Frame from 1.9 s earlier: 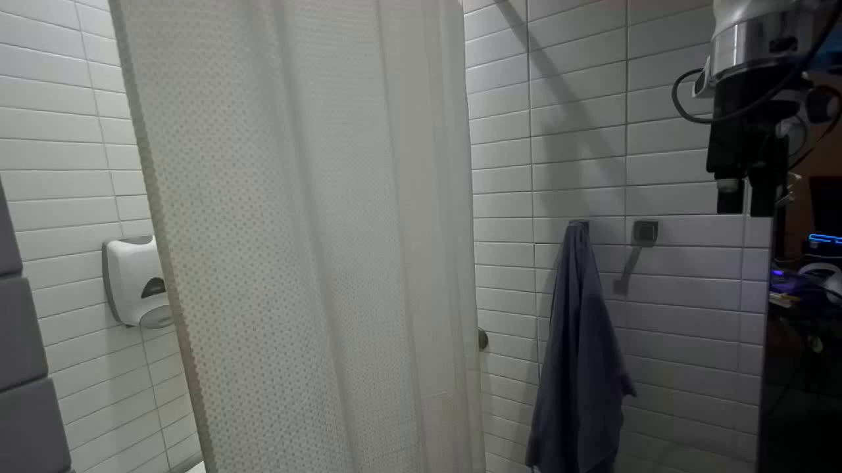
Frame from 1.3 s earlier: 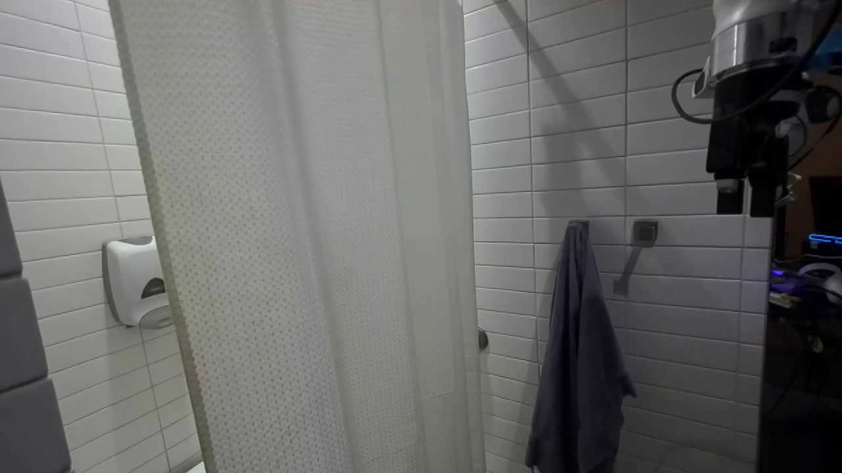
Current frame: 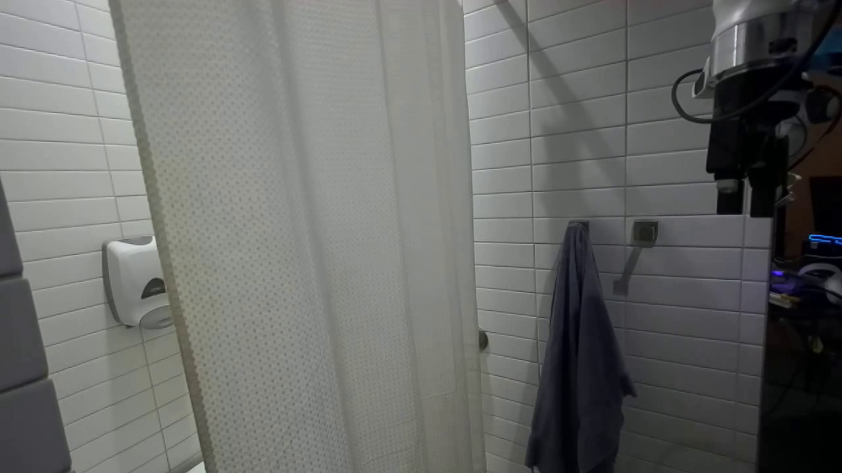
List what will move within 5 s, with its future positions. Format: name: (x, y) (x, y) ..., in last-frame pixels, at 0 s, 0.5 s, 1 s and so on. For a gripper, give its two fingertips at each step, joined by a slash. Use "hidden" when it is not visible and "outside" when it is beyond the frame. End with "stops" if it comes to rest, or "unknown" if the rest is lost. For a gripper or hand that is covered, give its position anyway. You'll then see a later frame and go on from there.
gripper: (758, 223)/(728, 220) (758, 223)/(728, 220) (735, 216)/(705, 214) (648, 193)/(618, 191) (604, 181)/(572, 178) (603, 181)/(571, 177) (603, 180)/(571, 177) (595, 177)/(567, 175) (564, 172)/(543, 170) (535, 169)/(519, 167) (518, 166)/(504, 162)

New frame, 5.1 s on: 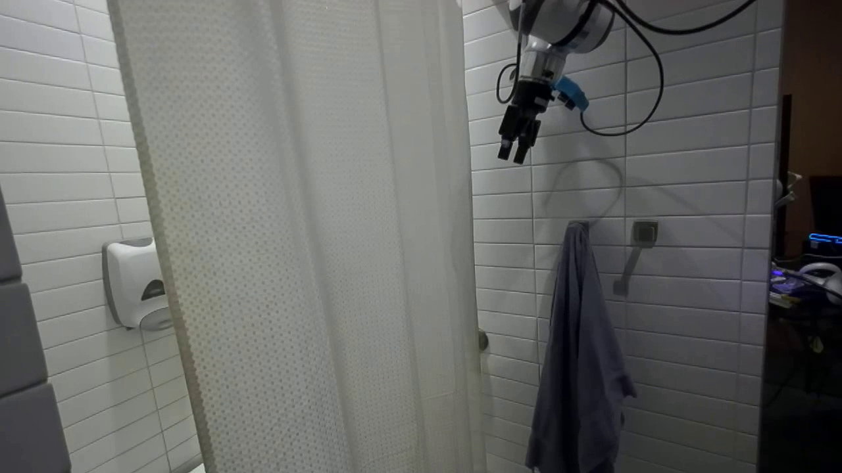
gripper: (518, 166)/(504, 162) (517, 166)/(504, 162) (514, 172)/(501, 169) (504, 180)/(494, 177) (498, 186)/(489, 182) (486, 189)/(478, 185) (476, 186)/(466, 188) (476, 182)/(464, 187) (475, 185)/(463, 191) (466, 186)/(455, 194) (461, 184)/(451, 195)

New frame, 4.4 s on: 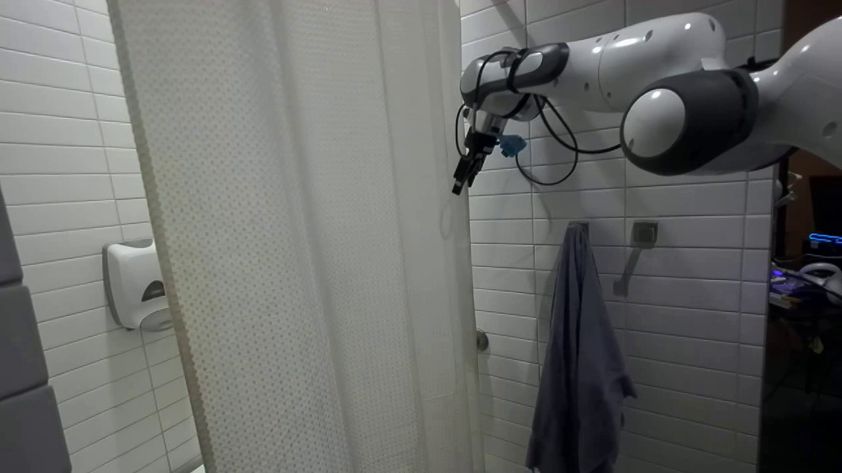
gripper: (467, 187)/(457, 194) (462, 184)/(451, 195) (459, 186)/(450, 195) (452, 194)/(449, 197) (447, 200)/(447, 200) (436, 202)/(436, 202) (431, 203)/(431, 203) (437, 204)/(437, 204) (436, 204)/(436, 204) (431, 205)/(431, 204) (426, 203)/(427, 203)

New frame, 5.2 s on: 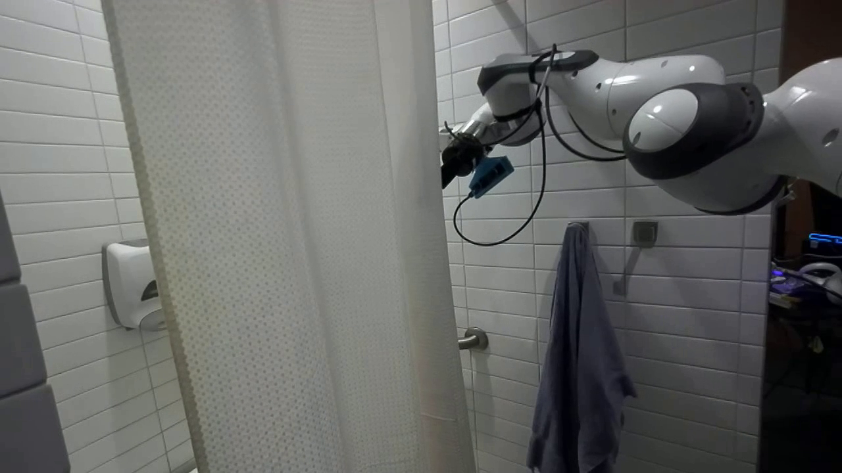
white shower curtain: (295, 233) (290, 233) (285, 233) (281, 233) (279, 233) (279, 233) (278, 233) (276, 233) (275, 233) (277, 233) (285, 234)
gripper: (422, 203)/(422, 203) (412, 204)/(413, 204) (401, 205)/(401, 205) (393, 207)/(393, 207) (392, 204)/(393, 204) (393, 204)/(393, 204) (393, 204)/(393, 204) (389, 204)/(390, 204) (385, 204)/(385, 204) (389, 205)/(390, 204) (406, 202)/(407, 201)

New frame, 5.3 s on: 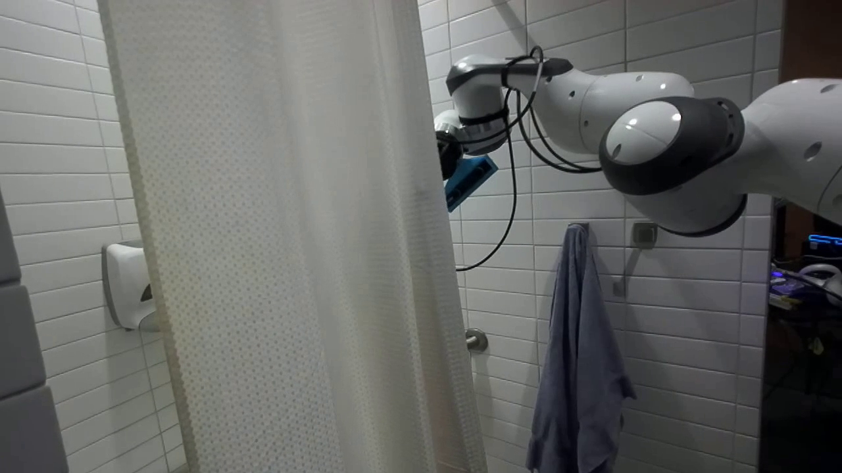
white shower curtain: (293, 236) (259, 236) (224, 236) (203, 237) (207, 238) (208, 240) (204, 241) (202, 240) (200, 238) (201, 238) (175, 243)
gripper: (420, 199)/(421, 198) (352, 214)/(353, 213) (308, 222)/(309, 221) (294, 230)/(294, 229) (281, 234)/(282, 234) (273, 237)/(273, 236) (271, 238)/(272, 237) (272, 238)/(272, 238) (274, 226)/(274, 226) (276, 227)/(276, 226) (255, 233)/(255, 233)

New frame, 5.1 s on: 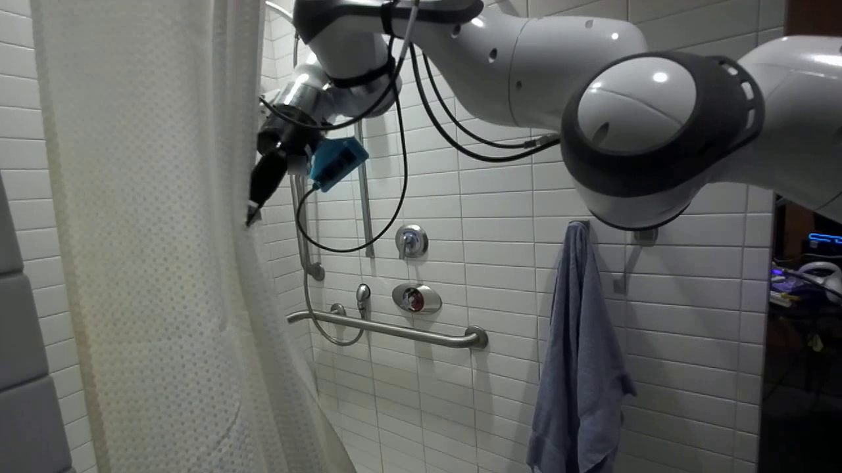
white shower curtain: (166, 244) (133, 241) (126, 242) (116, 244) (112, 244) (107, 244) (104, 244) stops
gripper: (234, 235)/(235, 235) (190, 241)/(190, 241) (177, 244)/(177, 244) (150, 250)/(151, 250) (137, 255)/(138, 255) (133, 256)/(133, 256) (131, 256)/(131, 256) (130, 257)/(131, 256) (130, 257)/(130, 257) (128, 249)/(129, 249) (128, 246)/(129, 246)

